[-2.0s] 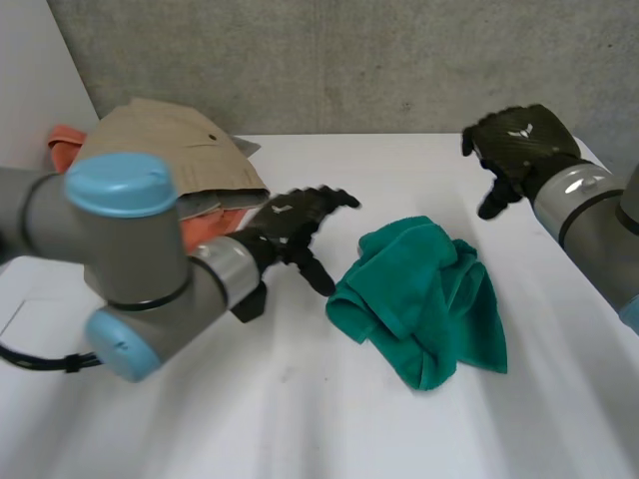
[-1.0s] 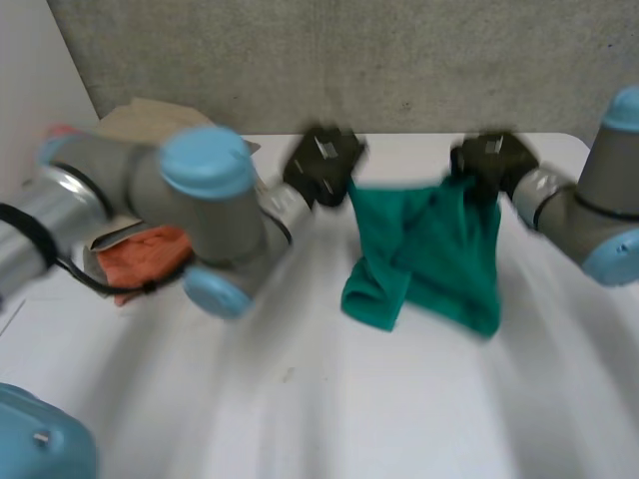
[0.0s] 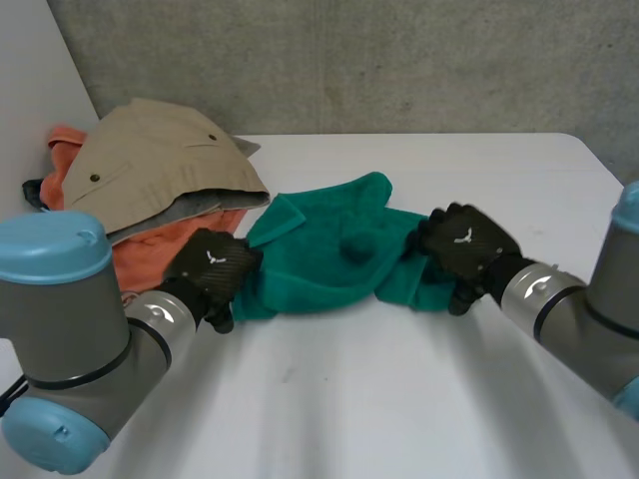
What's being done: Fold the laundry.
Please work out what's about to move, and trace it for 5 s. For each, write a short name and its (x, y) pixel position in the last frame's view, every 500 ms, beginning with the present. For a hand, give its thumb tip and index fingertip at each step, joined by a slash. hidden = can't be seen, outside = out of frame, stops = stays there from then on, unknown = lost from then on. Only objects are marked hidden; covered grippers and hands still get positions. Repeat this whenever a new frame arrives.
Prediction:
green towel: (339, 251) (344, 271) (344, 271) (352, 258) (350, 249) (344, 242) (337, 235) (340, 251) (342, 267) (348, 279) (366, 278)
left robot hand: (226, 328)/(256, 271) (248, 340)/(270, 269) (268, 360)/(286, 311) (235, 302)/(252, 263) (205, 265)/(223, 229) (178, 238)/(198, 203) (152, 212)/(174, 178) (170, 229)/(189, 198) (189, 246)/(204, 218) (200, 262)/(214, 234) (183, 268)/(201, 238)
right robot hand: (456, 310)/(410, 249) (497, 292)/(460, 217) (497, 299)/(462, 226) (461, 285)/(420, 220) (462, 259)/(426, 208) (474, 232)/(446, 195) (486, 205)/(466, 182) (494, 247)/(466, 217) (501, 289)/(465, 253) (513, 316)/(473, 276) (543, 279)/(516, 251)

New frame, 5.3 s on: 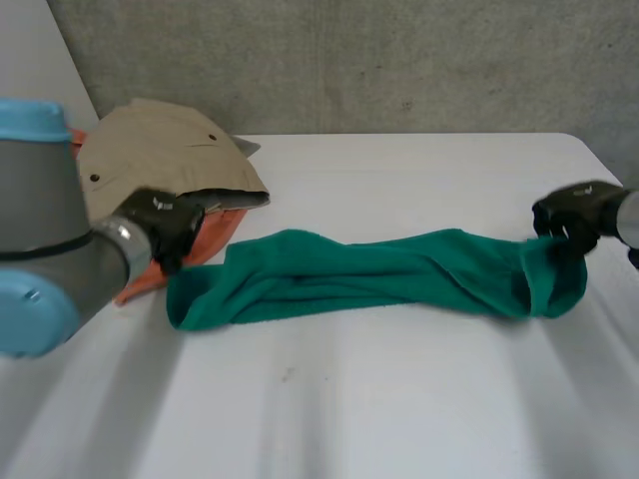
green towel: (377, 277) (375, 277) (373, 276) (383, 168) (381, 149) (359, 239) (351, 241) (349, 242) (369, 198) (384, 228) (364, 45)
left robot hand: (173, 271)/(193, 239) (221, 274)/(242, 241) (269, 277)/(292, 242) (235, 199)/(252, 174) (214, 203)/(234, 171) (208, 283)/(226, 236) (192, 304)/(214, 251) (171, 306)/(189, 277) (85, 198)/(106, 175) (156, 143)/(174, 118) (120, 33)/(134, 18)
right robot hand: (561, 256)/(542, 237) (551, 258)/(529, 237) (541, 260)/(515, 237) (560, 156)/(544, 126) (554, 161)/(540, 126) (513, 292)/(486, 251) (511, 285)/(489, 258) (514, 281)/(498, 260) (637, 176)/(625, 152) (601, 172)/(579, 150) (635, 34)/(627, 14)

